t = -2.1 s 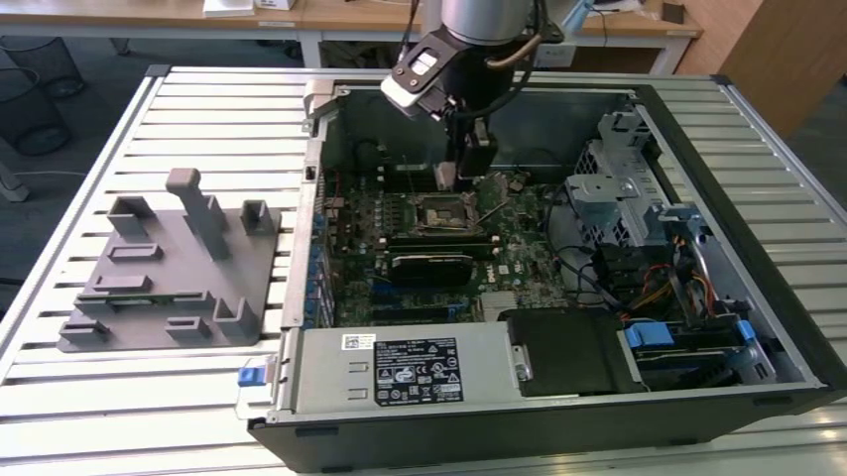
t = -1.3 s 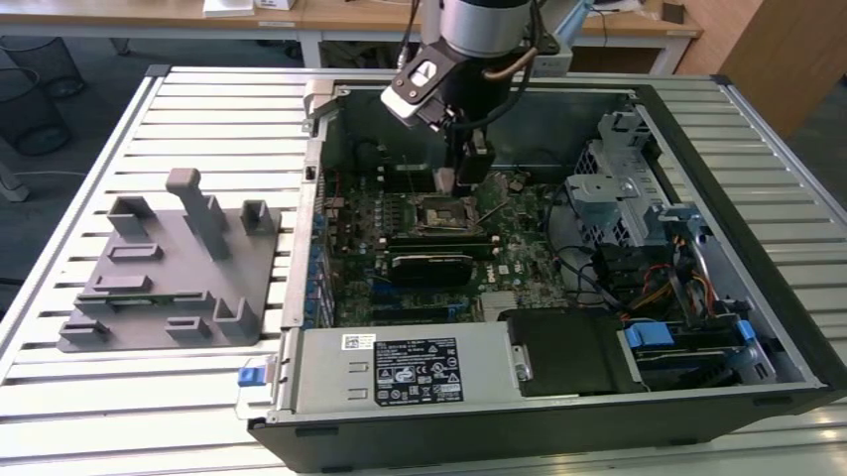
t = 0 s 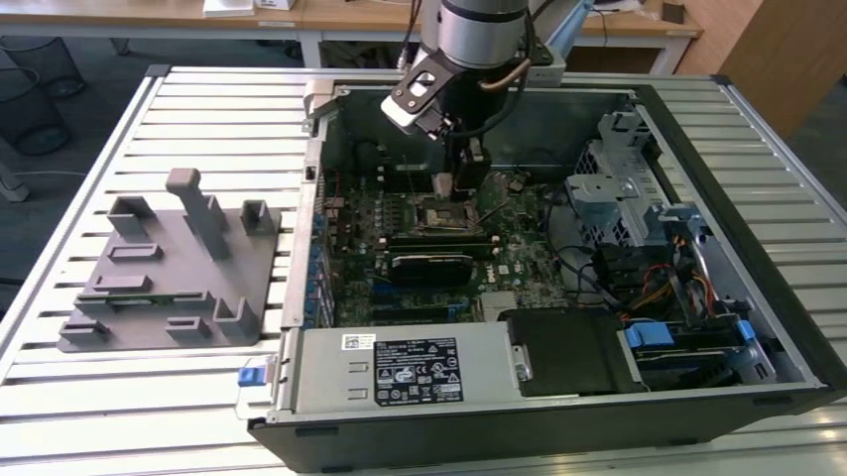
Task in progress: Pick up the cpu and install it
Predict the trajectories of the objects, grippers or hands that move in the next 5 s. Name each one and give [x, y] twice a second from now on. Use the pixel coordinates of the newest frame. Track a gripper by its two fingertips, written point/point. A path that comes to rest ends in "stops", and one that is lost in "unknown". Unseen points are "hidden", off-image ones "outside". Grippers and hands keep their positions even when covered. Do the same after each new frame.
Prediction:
square silver CPU: [451, 184] [450, 185] [448, 187] [447, 190] [446, 193] [446, 194] [445, 196] [445, 198] stops
gripper: [456, 208]/[450, 183] [454, 207]/[448, 183] [451, 210]/[447, 186] [450, 214]/[445, 190] [449, 215]/[445, 191] [449, 218]/[445, 195] stops

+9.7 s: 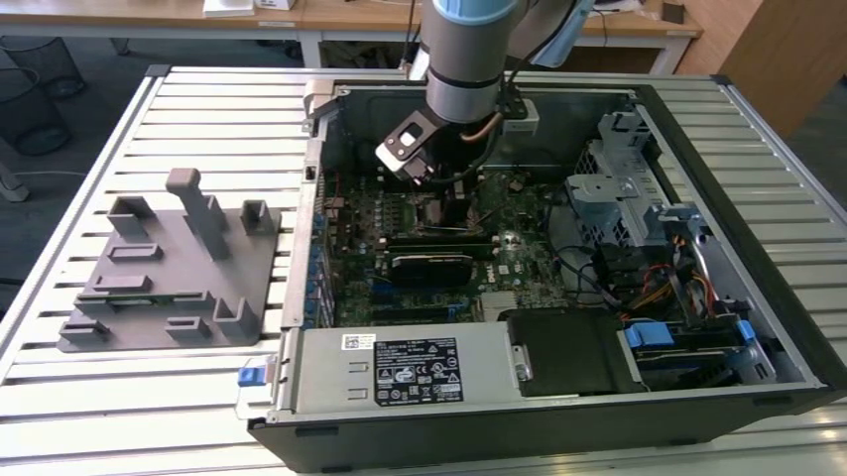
gripper: [445, 235]/[441, 209] [446, 235]/[441, 208] [446, 233]/[441, 206] [446, 229]/[442, 205] [444, 222]/[443, 211] [444, 216]/[444, 215] stops

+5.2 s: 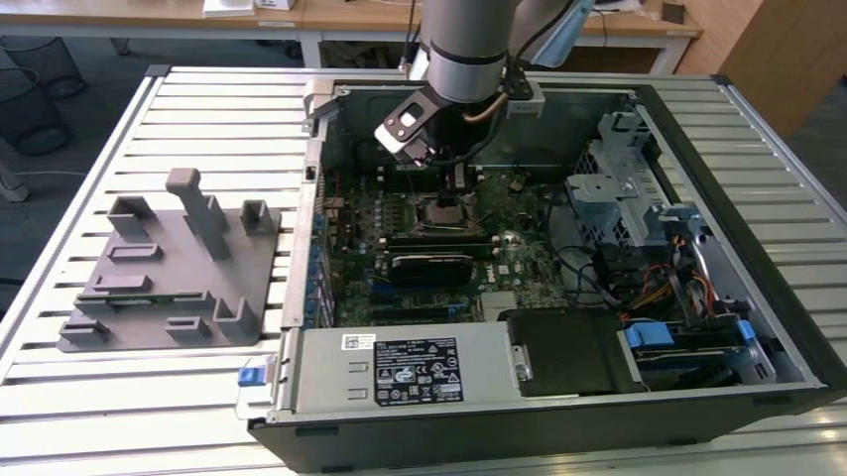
gripper: [444, 212]/[444, 212] [444, 211]/[444, 211] [444, 210]/[444, 209] [445, 207]/[445, 207] [445, 205]/[445, 204] [446, 202]/[445, 202] [446, 199]/[446, 198] [447, 196]/[446, 195] [447, 193]/[447, 192] [447, 189]/[447, 189] [448, 185]/[448, 185]

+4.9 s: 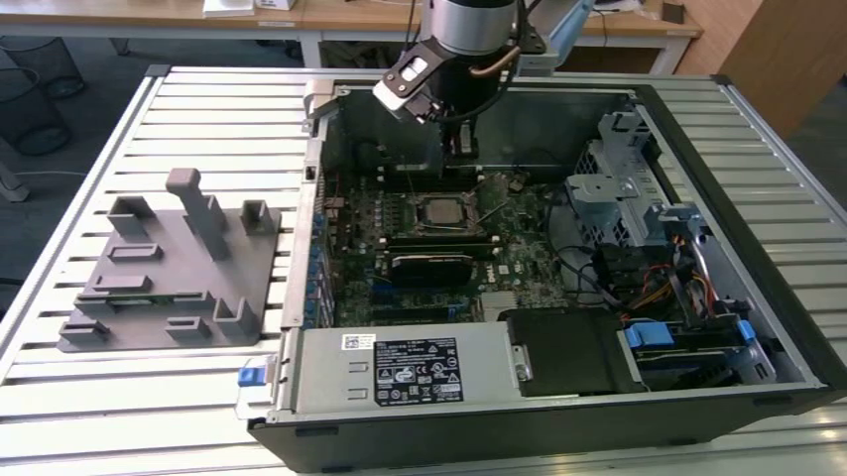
gripper: [448, 186]/[448, 185] [448, 187]/[448, 187] [449, 185]/[449, 184] [450, 179]/[449, 179] [450, 179]/[450, 179] [455, 179]/[455, 179] [470, 179]/[470, 178] [475, 179]/[475, 179] [476, 182]/[476, 182] [480, 182]/[480, 182] [489, 182]/[489, 182]

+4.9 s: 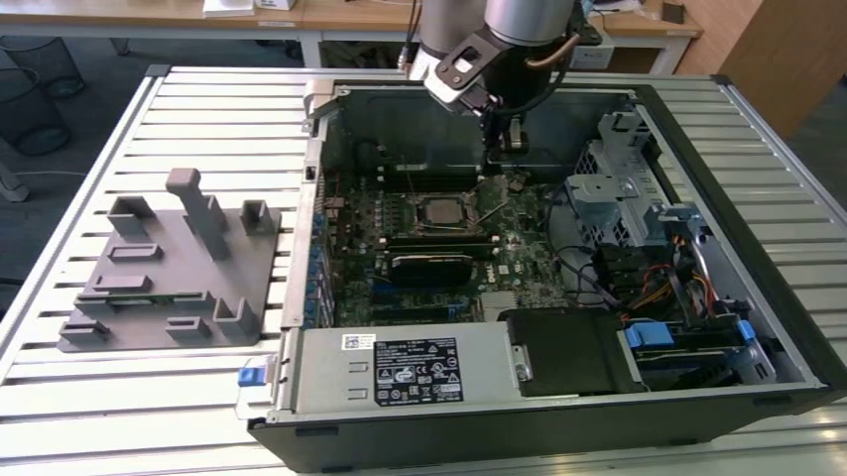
gripper: [487, 182]/[487, 182] [493, 182]/[493, 182] [497, 183]/[497, 183] [498, 184]/[498, 183] [498, 184]/[498, 183] [498, 184]/[498, 183] [499, 183]/[499, 183] [501, 183]/[501, 183] [503, 183]/[503, 182] [506, 182]/[506, 182] [510, 181]/[510, 181]

